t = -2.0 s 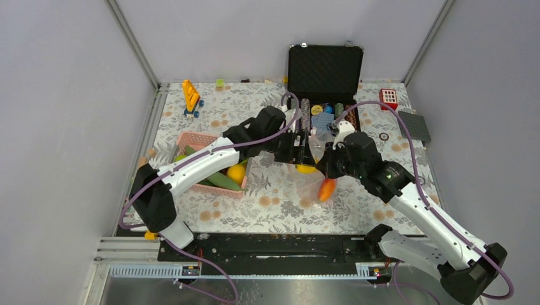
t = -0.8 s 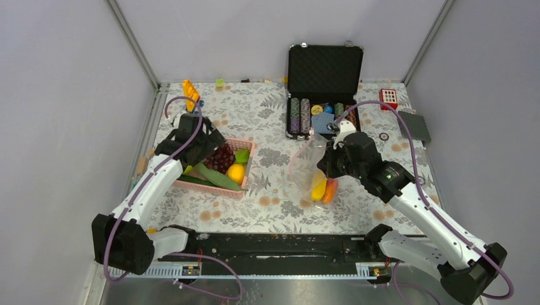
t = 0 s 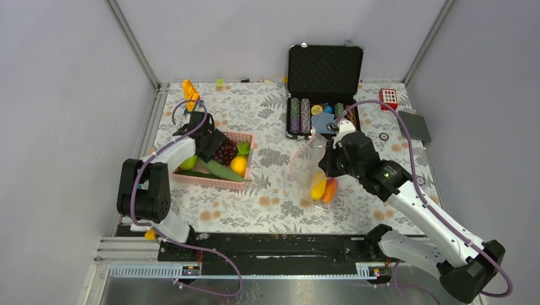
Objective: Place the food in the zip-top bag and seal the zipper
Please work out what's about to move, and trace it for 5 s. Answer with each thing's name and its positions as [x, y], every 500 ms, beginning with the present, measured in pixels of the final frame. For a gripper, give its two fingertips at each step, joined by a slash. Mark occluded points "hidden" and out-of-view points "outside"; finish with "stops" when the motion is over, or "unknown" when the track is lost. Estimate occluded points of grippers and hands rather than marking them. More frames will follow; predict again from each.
clear zip-top bag: [313, 171] [313, 171] [313, 171] [312, 171] [314, 172] [318, 174] [323, 176] [322, 171] [322, 169] stops
yellow oblong fruit: [318, 188] [318, 188] [318, 188] [317, 188] [317, 189] [318, 189] [324, 192] [324, 182] [330, 178] hidden [332, 158]
orange-red mango: [330, 190] [330, 190] [330, 190] [329, 190] [329, 191] [331, 193] [339, 196] [338, 187] stops
dark red grape bunch: [223, 151] [220, 148] [211, 139] [237, 137] [280, 148] [296, 158] [304, 160] [305, 173] [312, 177] [317, 179] [313, 176]
robot's left gripper: [214, 155]/[224, 142] [216, 154]/[216, 153] [208, 137]/[208, 137] [234, 132]/[235, 132] [285, 142]/[285, 142] [303, 155]/[303, 155] [306, 164]/[306, 164] [310, 181]/[310, 181] [305, 167]/[316, 176] [279, 150]/[299, 162] [294, 168]/[295, 169]

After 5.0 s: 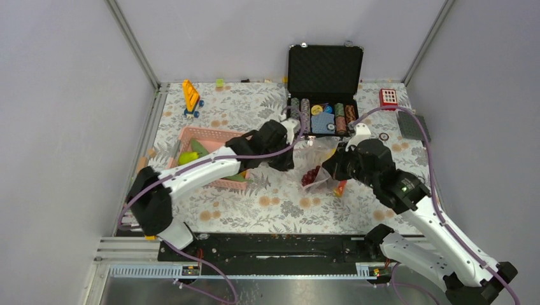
clear zip-top bag: [321, 166] [302, 167] [321, 168] [315, 167] [312, 166] stops
yellow oblong fruit: [332, 158] [278, 179] [312, 167] [314, 172] [311, 172] [311, 172] [312, 172] [312, 172] [312, 172] [311, 172] [308, 172]
orange-red mango: [341, 186] [276, 184] [309, 194] [310, 194] [310, 194] [310, 194] [310, 194] [310, 194] [310, 194] [310, 194] [306, 194]
dark red grape bunch: [313, 175] [293, 176] [322, 172] [326, 180] [327, 180] [327, 180] [328, 181] [328, 181] [328, 181] [327, 181] [323, 181]
long light green gourd: [218, 167] [218, 167] [218, 167] [218, 167] [218, 167] [218, 167] [217, 167] [216, 166] [219, 150] [244, 126] [274, 116]
robot's left gripper: [293, 165]/[293, 166] [293, 151]/[294, 152] [286, 138]/[308, 146] [237, 140]/[261, 138] [228, 149]/[249, 142] [209, 162]/[229, 150] [200, 170]/[215, 157] [207, 162]/[208, 161] [204, 148]/[205, 146] [232, 120]/[234, 119] [276, 109]/[279, 110]
robot's right gripper: [323, 164]/[323, 164] [340, 169]/[340, 169] [344, 158]/[344, 158] [324, 157]/[324, 157] [319, 156]/[319, 156] [318, 157]/[318, 157] [318, 158]/[318, 158] [319, 158]/[319, 158] [319, 158]/[319, 158] [318, 158]/[318, 158] [313, 160]/[313, 160]

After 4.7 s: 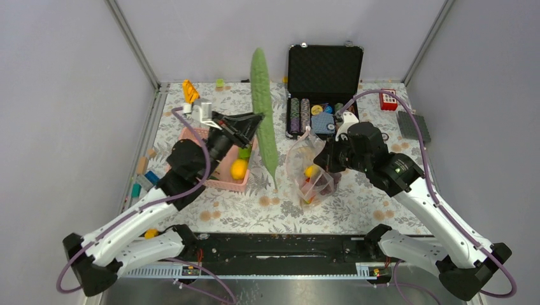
clear zip-top bag: [311, 169] [309, 170] [306, 171] [307, 170] [307, 171] [306, 171] [301, 171] [296, 172] [291, 172] [283, 173] [281, 175]
yellow oblong fruit: [310, 172] [305, 172] [302, 171] [306, 168] [305, 167] [305, 167] [294, 172] [283, 177] [272, 182] [265, 194] [264, 197]
orange-red mango: [309, 194] [303, 193] [299, 193] [302, 196] [301, 197] [300, 198] [298, 199] [296, 200] [294, 201] [289, 206] [289, 207]
dark red grape bunch: [326, 181] [320, 182] [315, 182] [315, 183] [314, 182] [313, 181] [306, 182] [299, 182] [292, 183] [277, 185] [275, 187]
long light green gourd: [264, 115] [283, 117] [297, 123] [295, 139] [300, 146] [304, 153] [303, 153] [302, 152] [300, 152] [291, 150] [286, 151]
robot's left gripper: [259, 112]/[261, 113] [277, 95]/[280, 96] [296, 126]/[299, 128] [292, 141]/[295, 143] [293, 151]/[303, 158] [274, 148]/[296, 161] [280, 146]/[301, 154] [289, 158]/[290, 158] [292, 152]/[292, 152] [290, 153]/[291, 153] [285, 155]/[285, 155]
robot's right gripper: [315, 160]/[315, 160] [312, 159]/[312, 159] [315, 156]/[315, 156] [315, 152]/[315, 152] [313, 151]/[313, 151] [313, 150]/[313, 150] [313, 150]/[313, 150] [312, 151]/[312, 151] [312, 147]/[315, 147] [305, 150]/[317, 148] [287, 126]/[304, 119]

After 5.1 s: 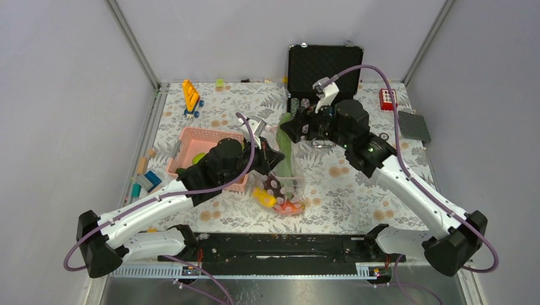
clear zip-top bag: [281, 175] [280, 175] [281, 178] [282, 186] [281, 189] [280, 194] [278, 189] [278, 189] [278, 189] [281, 181] [296, 165]
yellow oblong fruit: [264, 197] [263, 197] [264, 198] [265, 200] [263, 200] [263, 203] [260, 201] [260, 201] [260, 201] [262, 200] [286, 176]
orange-red mango: [289, 207] [289, 207] [288, 208] [286, 216] [278, 222] [278, 224] [281, 221] [282, 221] [282, 222] [285, 217] [306, 194]
dark red grape bunch: [274, 187] [274, 187] [277, 191] [279, 198] [278, 203] [278, 208] [278, 200] [278, 200] [278, 201] [279, 196] [301, 175]
long light green gourd: [285, 152] [284, 153] [288, 159] [291, 179] [294, 187] [293, 186] [292, 174] [293, 175] [293, 176] [294, 174] [302, 160]
robot's left gripper: [284, 155]/[285, 156] [282, 154]/[282, 154] [275, 150]/[276, 150] [271, 153]/[271, 153] [271, 154]/[271, 154] [273, 153]/[273, 153] [277, 153]/[277, 153] [279, 156]/[280, 156] [279, 157]/[280, 157] [278, 155]/[278, 155] [276, 144]/[277, 144]
robot's right gripper: [281, 125]/[298, 116] [275, 124]/[276, 124] [281, 120]/[282, 118] [275, 155]/[277, 153] [284, 148]/[286, 146] [277, 168]/[295, 152] [302, 149]/[327, 141] [296, 152]/[313, 149] [297, 158]/[307, 156] [301, 156]/[301, 156] [318, 141]/[318, 141]

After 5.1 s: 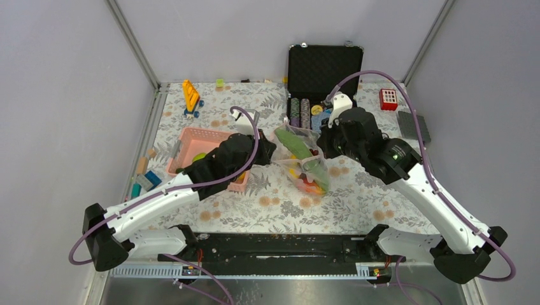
clear zip-top bag: [300, 161] [291, 157] [289, 154] [303, 158] [305, 157] [307, 153] [307, 152] [308, 152] [308, 152] [308, 153] [307, 157]
yellow oblong fruit: [294, 169] [277, 167] [273, 166] [297, 169] stops
orange-red mango: [312, 188] [295, 186] [289, 186] [310, 188] stops
dark red grape bunch: [308, 169] [292, 166] [287, 165] [308, 169] stops
long light green gourd: [304, 157] [298, 151] [296, 149] [305, 154] stops
round yellow-orange citrus: [239, 173] [238, 172] [238, 171] [238, 171] [238, 171] [239, 170] [239, 171] [238, 172] [235, 163] [254, 123] [291, 105]
green starfruit: hidden hidden hidden hidden hidden [245, 152] [245, 152] [246, 152] [243, 155] [238, 162] [238, 164]
robot's left gripper: [274, 144]/[275, 144] [275, 136]/[275, 136] [291, 130]/[291, 130] [272, 134]/[274, 134] [246, 141]/[271, 146] [214, 152]/[236, 144] [220, 173]/[242, 166] [230, 178]/[246, 172] [229, 169]/[243, 164] [248, 123]/[262, 121] [297, 115]/[310, 118]
robot's right gripper: [318, 141]/[318, 141] [312, 137]/[312, 137] [302, 137]/[302, 137] [323, 134]/[323, 134] [323, 134]/[323, 134] [324, 133]/[324, 133] [323, 135]/[323, 135] [321, 136]/[321, 136] stops

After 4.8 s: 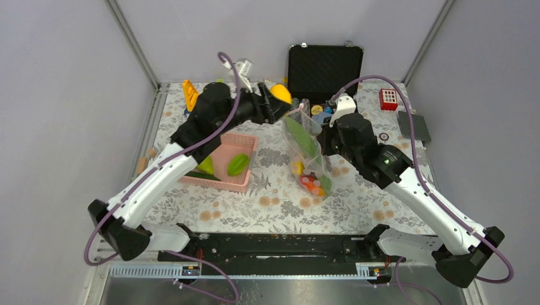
clear zip-top bag: [307, 153] [307, 162] [308, 163] [305, 159] [304, 159] [302, 160] [302, 160] [302, 160] [302, 160] [305, 162] [308, 165]
long light green gourd: [308, 151] [308, 158] [306, 158] [305, 157] [303, 156] [301, 155] [300, 155] [300, 155] [300, 155] [303, 159] [305, 162]
round yellow-orange citrus: [280, 95] [305, 116] [304, 151] [318, 167] [318, 169] [319, 170] stops
green pear: [204, 164] [204, 164] hidden [204, 164] [204, 164] [204, 164] [205, 164] [207, 154] [220, 127] [263, 121] [299, 129]
robot's left gripper: [279, 104]/[291, 106] [301, 123]/[313, 127] [296, 130]/[315, 138] [274, 126]/[295, 135] [198, 147]/[220, 135] [186, 165]/[205, 150] [193, 168]/[207, 157] [197, 164]/[211, 153] [203, 122]/[216, 114] [266, 107]/[281, 111] [292, 121]/[309, 129]

